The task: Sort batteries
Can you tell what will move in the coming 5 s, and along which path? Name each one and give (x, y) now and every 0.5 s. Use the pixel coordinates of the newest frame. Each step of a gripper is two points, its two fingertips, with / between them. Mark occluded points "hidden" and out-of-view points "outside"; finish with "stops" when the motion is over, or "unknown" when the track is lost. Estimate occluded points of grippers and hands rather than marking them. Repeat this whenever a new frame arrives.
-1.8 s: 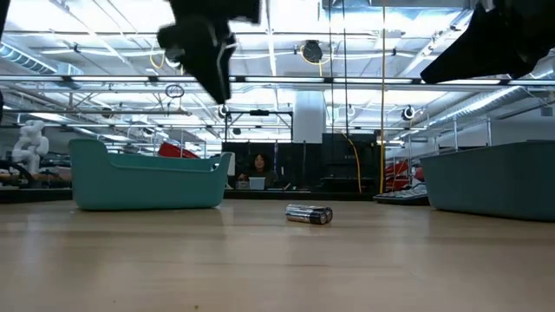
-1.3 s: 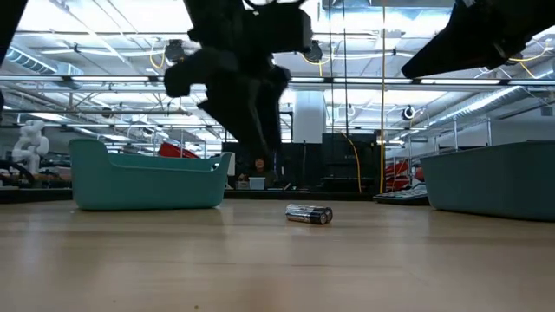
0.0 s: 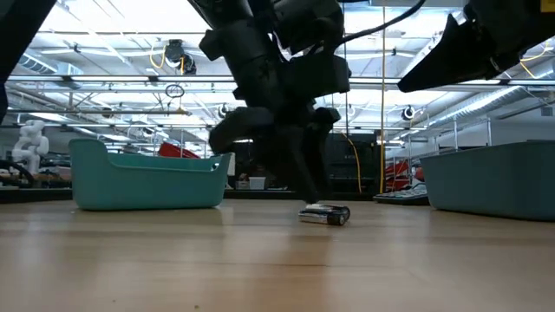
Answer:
silver and black battery: (322, 217) (328, 217) (335, 216) stops
silver and black battery: (328, 212) (362, 212) (366, 211) (367, 211) (367, 211) (345, 210) (317, 209) (298, 208) (285, 208) (279, 208) (279, 208)
robot's left gripper: (329, 195)/(315, 203) (351, 208)/(344, 214) (341, 186)/(335, 191) (313, 128)/(307, 130) (262, 88)/(258, 87) (212, 47)/(210, 45) outside outside outside (152, 4)/outside outside
robot's right gripper: (400, 87)/(402, 87) (394, 83)/(396, 84) (403, 88)/(403, 88) (397, 135)/(388, 134) (376, 192)/(366, 187) (365, 199)/(353, 192) (328, 189)/(315, 183) (308, 215)/(297, 210) (304, 192)/(296, 187) (299, 161)/(295, 157) (299, 68)/(302, 72)

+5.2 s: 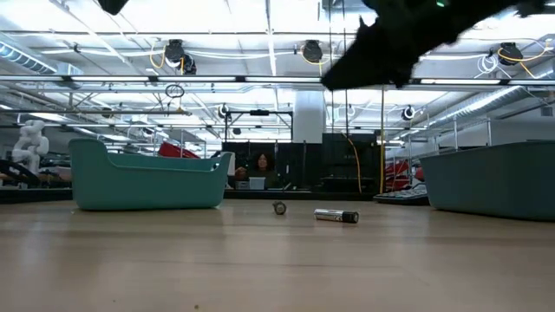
silver and black battery: (336, 216) (336, 216) (336, 216) (336, 216) (336, 216) (336, 216) (336, 216) (336, 216) (332, 216) (295, 184) (238, 131)
robot's left gripper: outside outside outside (241, 26)/(240, 14) (235, 89)/(236, 82) (263, 122)/(263, 121) (267, 153)/(267, 154) (276, 150)/(274, 152) (254, 132)/(251, 139) (208, 42)/(203, 42) (150, 22)/(146, 20)
robot's right gripper: (318, 76)/(324, 82) (341, 74)/(348, 78) (330, 58)/(335, 64) (329, 69)/(334, 72) (323, 73)/(327, 79) (327, 141)/(330, 144) (337, 174)/(340, 176) (337, 201)/(342, 198) (335, 225)/(337, 222) (324, 219)/(325, 219) (229, 126)/(230, 126)

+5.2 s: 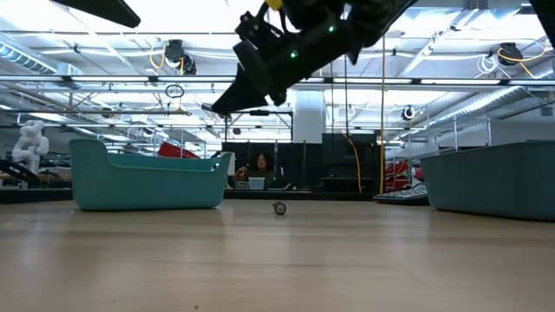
robot's left gripper: (141, 23)/(138, 24) (138, 24)/(139, 30) (137, 52)/(135, 52) outside (219, 0)/outside (241, 53)/(243, 36) (282, 102)/(288, 84) (286, 150)/(304, 133) (276, 167)/(299, 153) (296, 171)/(320, 162) (292, 179)/(318, 170)
robot's right gripper: (216, 108)/(217, 109) (207, 90)/(211, 93) (225, 76)/(230, 80) (289, 55)/(296, 55) outside (309, 29)/(317, 30) (330, 40)/(336, 36) (373, 55)/(381, 49) (387, 47)/(392, 40) (404, 22)/(411, 17) (435, 43)/(435, 44)

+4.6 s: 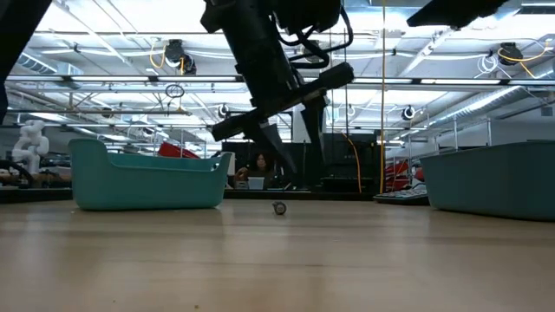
robot's left gripper: (301, 172)/(326, 162) (292, 179)/(318, 170) (288, 196)/(314, 188) (259, 206)/(284, 203) (246, 224)/(270, 224) (255, 225)/(260, 225) (268, 193)/(287, 193) (285, 180)/(301, 183) (287, 203)/(303, 208) (280, 228)/(291, 234) (278, 227)/(281, 233)
robot's right gripper: (407, 22)/(415, 19) (443, 49)/(443, 50) (461, 61)/(458, 64) (461, 61)/(458, 63) (462, 63)/(458, 64) (462, 63)/(458, 64) outside/(468, 0) (483, 41)/(471, 42) (484, 64)/(472, 61) (484, 64)/(472, 62) (487, 68)/(474, 65)

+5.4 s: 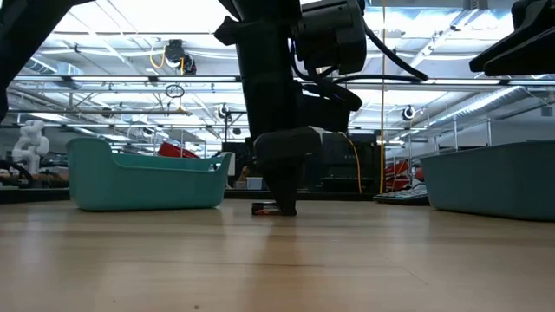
silver and black battery: (271, 209) (258, 166) (222, 118) hidden hidden hidden hidden hidden hidden hidden hidden
robot's left gripper: (277, 227)/(278, 229) (276, 190)/(276, 191) (243, 117)/(243, 117) (175, 134)/(173, 136) (195, 126)/(198, 128) (254, 38)/(257, 34) outside outside outside outside (133, 8)/outside
robot's right gripper: (485, 68)/(473, 66) (467, 55)/(461, 52) (456, 62)/(452, 62) (470, 58)/(464, 61) (446, 44)/(443, 50) outside outside outside outside outside outside

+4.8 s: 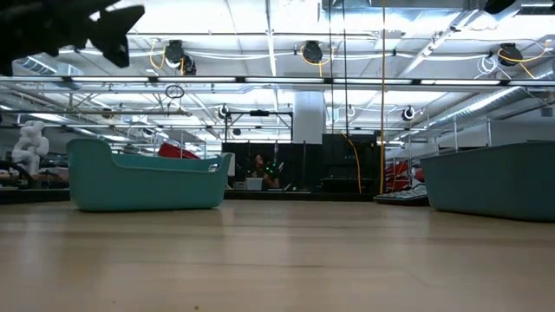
robot's left gripper: (143, 4)/outside (126, 16)/outside (140, 32)/(131, 19) (141, 36)/(134, 23) stops

